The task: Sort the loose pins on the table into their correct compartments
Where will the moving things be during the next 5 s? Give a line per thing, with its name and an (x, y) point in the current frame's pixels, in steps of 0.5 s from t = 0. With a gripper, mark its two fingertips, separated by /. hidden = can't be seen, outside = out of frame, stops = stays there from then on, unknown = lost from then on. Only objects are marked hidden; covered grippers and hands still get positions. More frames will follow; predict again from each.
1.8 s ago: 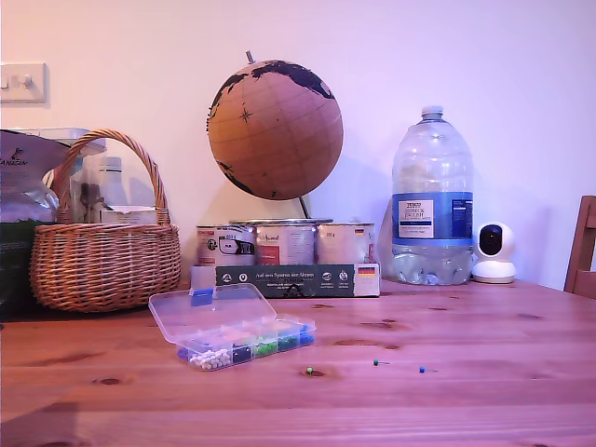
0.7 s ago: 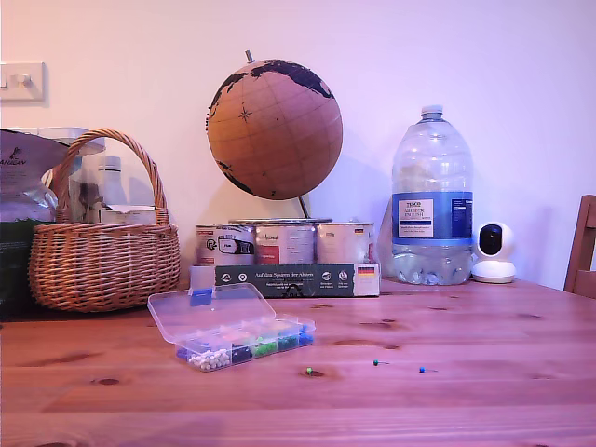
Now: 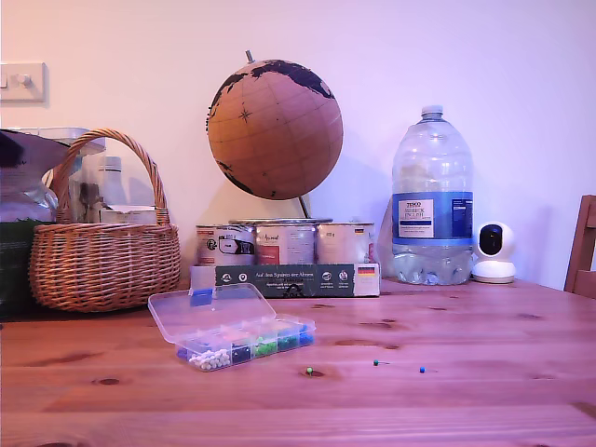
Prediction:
left gripper: (21, 153)/(16, 163) (47, 186)/(40, 197) (65, 204)/(55, 215) (67, 199)/(58, 212) (68, 199)/(58, 213) (67, 201)/(57, 214) (65, 204)/(55, 216) (61, 208)/(50, 221) stops
right gripper: outside outside (539, 222)/(547, 228) (516, 272)/(525, 276) (495, 291)/(503, 295) (453, 318)/(462, 322) (421, 331)/(431, 336) (417, 349)/(427, 355) (417, 364)/(426, 370) (419, 369)/(429, 375) (420, 369)/(427, 373)

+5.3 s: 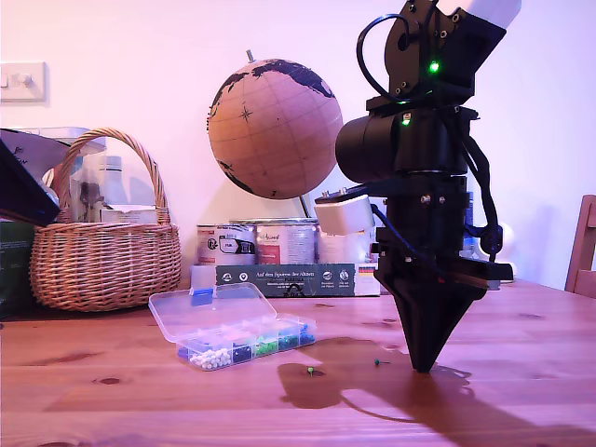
right gripper: (419, 369)/(424, 372) (419, 358)/(422, 360) (391, 322)/(393, 324) (342, 282)/(345, 284) (294, 268)/(297, 269) (294, 300)/(297, 302) (295, 307)/(299, 309) (293, 306)/(298, 308) (288, 307)/(294, 308) (297, 303)/(303, 304) (342, 289)/(347, 290)

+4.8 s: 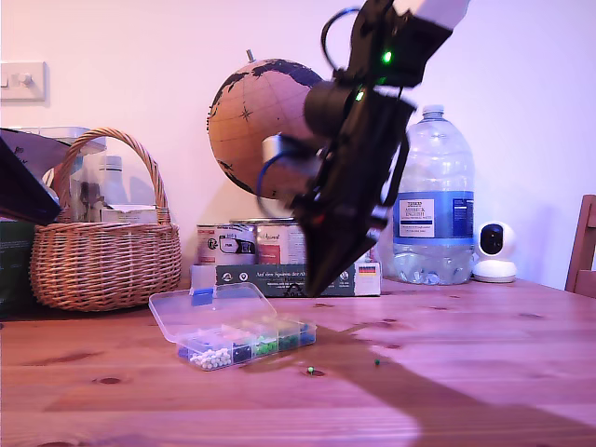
right gripper: (308, 295)/(314, 296) (393, 279)/(398, 280) (388, 281)/(391, 283) (383, 283)/(385, 285) (347, 289)/(349, 291) (366, 201)/(368, 203) (409, 200)/(413, 203) (431, 251)/(441, 257) (420, 292)/(435, 301) (398, 325)/(412, 335) (366, 316)/(375, 324)

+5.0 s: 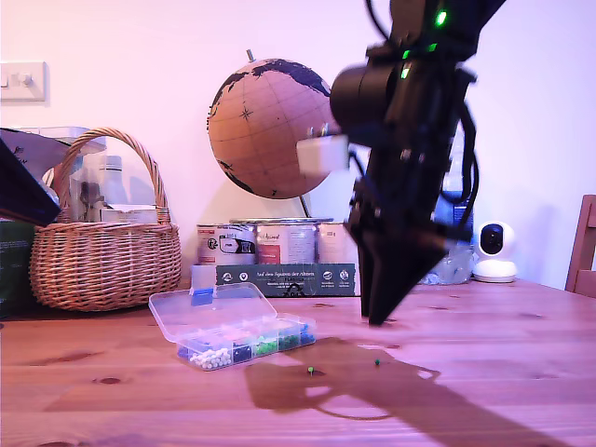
right gripper: (366, 316)/(375, 324) (367, 341)/(376, 349) (370, 346)/(378, 354) (372, 351)/(381, 359) (375, 357)/(383, 364) (373, 359)/(379, 365) (372, 361)/(377, 365) (360, 343)/(365, 346) (341, 313)/(345, 315) (316, 287)/(320, 289) (285, 270)/(288, 271)

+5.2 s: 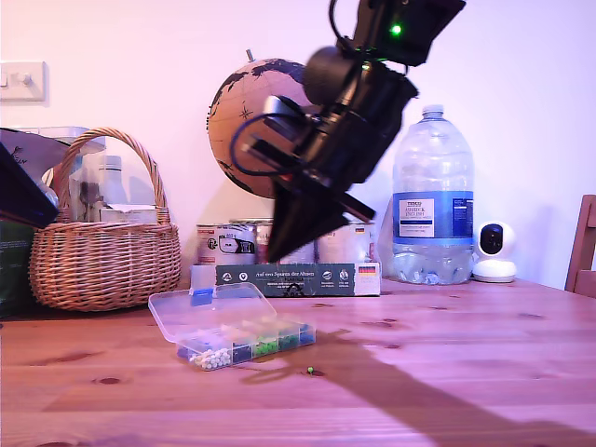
left gripper: (57, 213)/(46, 226) (55, 215)/(44, 228) (53, 218)/(41, 231) (53, 218)/(41, 231) (53, 218)/(41, 231) (53, 218)/(41, 231) (52, 220)/(40, 233) (50, 224)/(38, 238) stops
right gripper: (269, 261)/(272, 262) (264, 282)/(267, 284) (271, 308)/(276, 311) (271, 308)/(277, 311) (268, 300)/(274, 303) (298, 290)/(304, 291) (326, 283)/(333, 283) (331, 233)/(337, 233) (342, 231)/(354, 234) (333, 313)/(354, 316) (313, 319)/(334, 323)

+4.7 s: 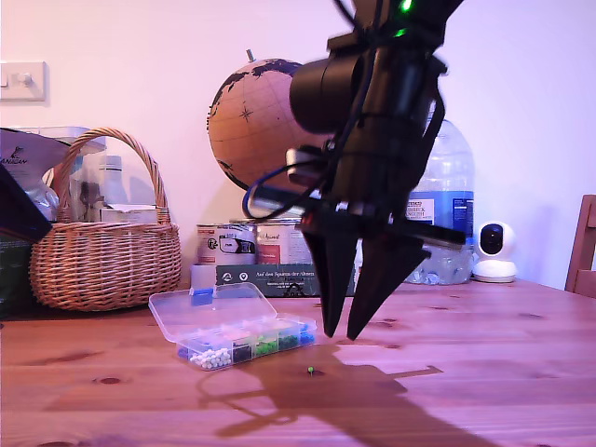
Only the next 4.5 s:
right gripper: (330, 336)/(351, 339) (306, 312)/(327, 316) (300, 312)/(320, 315) (308, 328)/(329, 330) (308, 346)/(329, 347) (305, 355)/(324, 357) (302, 364)/(319, 367) (300, 372)/(315, 374) (304, 372)/(312, 374) (308, 367)/(314, 369)

